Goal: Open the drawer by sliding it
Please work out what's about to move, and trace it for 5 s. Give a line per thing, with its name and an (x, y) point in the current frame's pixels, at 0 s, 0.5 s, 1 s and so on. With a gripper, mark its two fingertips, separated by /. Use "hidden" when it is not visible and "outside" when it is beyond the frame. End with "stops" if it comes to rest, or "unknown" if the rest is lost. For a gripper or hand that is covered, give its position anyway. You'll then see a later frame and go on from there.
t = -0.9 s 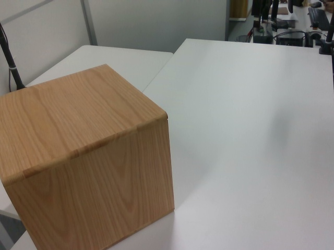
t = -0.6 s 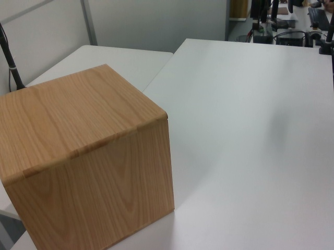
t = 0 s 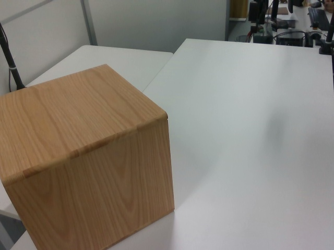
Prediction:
gripper: (261, 25)/(254, 33) (261, 24)/(254, 33) (261, 25)/(254, 33) (259, 27)/(252, 34) (250, 38)/(235, 39) (221, 48)/(204, 42) (190, 76)/(173, 69) (169, 95)/(150, 87) (154, 104)/(137, 96) (144, 106)/(140, 104) (146, 104)/(143, 103)

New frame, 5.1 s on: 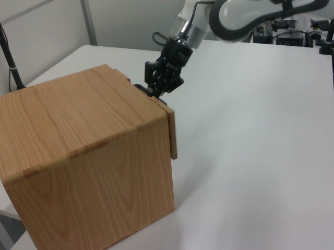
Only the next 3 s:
wooden drawer: (110, 127) (147, 110) (168, 102) (179, 97) stops
gripper: (152, 102)/(148, 100) (186, 87)/(183, 86) (205, 77)/(202, 77) (216, 72)/(212, 72) (233, 52)/(217, 49) (249, 31)/(238, 37) (255, 28)/(247, 36)

